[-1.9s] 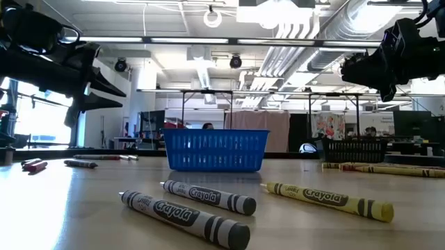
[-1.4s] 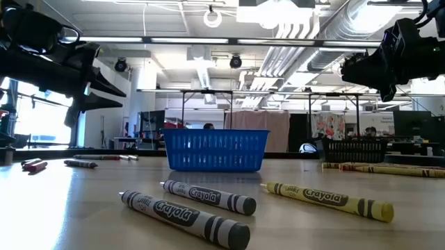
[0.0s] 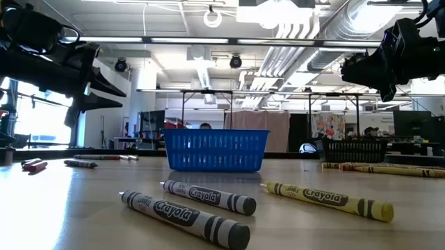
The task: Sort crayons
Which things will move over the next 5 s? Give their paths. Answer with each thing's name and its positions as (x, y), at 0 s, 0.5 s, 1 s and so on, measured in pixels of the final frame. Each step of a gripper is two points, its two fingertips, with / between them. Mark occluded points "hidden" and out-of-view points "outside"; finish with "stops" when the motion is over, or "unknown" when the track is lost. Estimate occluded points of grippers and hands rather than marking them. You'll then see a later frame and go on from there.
robot's right gripper: (342, 74)/(342, 78) (342, 74)/(342, 78) (342, 74)/(342, 78) (342, 74)/(342, 79) (342, 74)/(342, 78) (342, 69)/(342, 75) (356, 75)/(356, 80) (427, 135)/(433, 136) (427, 161)/(436, 162) outside outside

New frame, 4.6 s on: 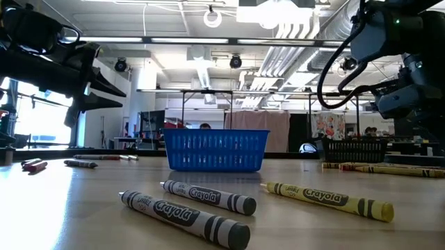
red crayon: hidden hidden hidden (438, 167) (400, 117) (372, 125) (355, 133) hidden hidden hidden hidden
robot's right gripper: outside outside outside outside (409, 116)/(410, 116) (356, 114)/(357, 114) (358, 136)/(361, 135) (361, 123)/(365, 125) (355, 132)/(358, 133) (364, 166)/(368, 166) (363, 169)/(364, 169)

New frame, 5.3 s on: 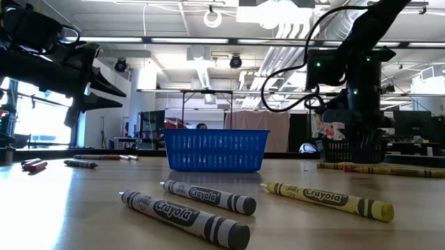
yellow crayon: (369, 165) (267, 97) (232, 92) (213, 142) (214, 165) stops
yellow crayon: (366, 165) (366, 165) (366, 165) (366, 165) (366, 165) (366, 165) (366, 165) (366, 165) (366, 165) (366, 165) (324, 144)
robot's right gripper: (358, 167)/(358, 167) (259, 92)/(259, 93) (223, 91)/(223, 92) (206, 100)/(209, 106) (275, 102)/(277, 105) (338, 124)/(341, 127) (347, 142)/(348, 145) (350, 147)/(354, 147) (357, 159)/(362, 158) (357, 170)/(361, 169) (349, 166)/(350, 166)

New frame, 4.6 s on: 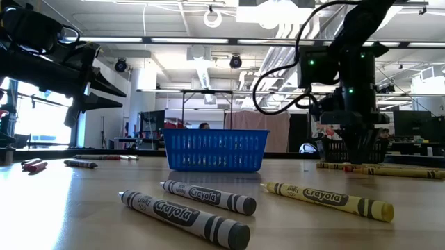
yellow crayon: (366, 165) (314, 138) (262, 111) (229, 108) (226, 140) (222, 165) stops
robot's right gripper: (357, 170)/(360, 169) (332, 157)/(333, 157) (239, 80)/(240, 81) (218, 110)/(218, 111) (216, 103)/(219, 108) (281, 95)/(284, 99) (355, 140)/(357, 141) (356, 157)/(356, 158) (353, 160)/(353, 162) (350, 173)/(350, 173) (348, 173)/(348, 174)

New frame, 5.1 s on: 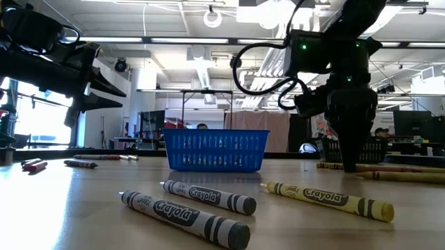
red crayon: (383, 169) (325, 142) (310, 117) (322, 122) (342, 141) hidden hidden hidden hidden hidden hidden
yellow crayon: (405, 177) (407, 185) (408, 191) stops
yellow crayon: (414, 176) (417, 183) (419, 189) stops
robot's right gripper: (348, 173)/(348, 174) (293, 135)/(293, 135) (283, 105)/(283, 105) (310, 115)/(310, 116) (337, 141)/(338, 141) (340, 142)/(344, 143) (319, 86)/(322, 91) (326, 46)/(327, 53) (354, 27)/(353, 37) (408, 59)/(404, 71) outside

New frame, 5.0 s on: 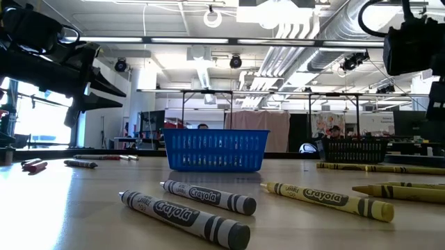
yellow crayon: (409, 193) (409, 193) (409, 193) (410, 194) (410, 194) (411, 195) (419, 190) (336, 81) (279, 70) (236, 91) (218, 162)
robot's right gripper: outside outside outside outside outside/(437, 206) outside outside (359, 74)/(358, 75) (241, 47)/(240, 48) (218, 92)/(219, 93) (224, 104)/(226, 108)

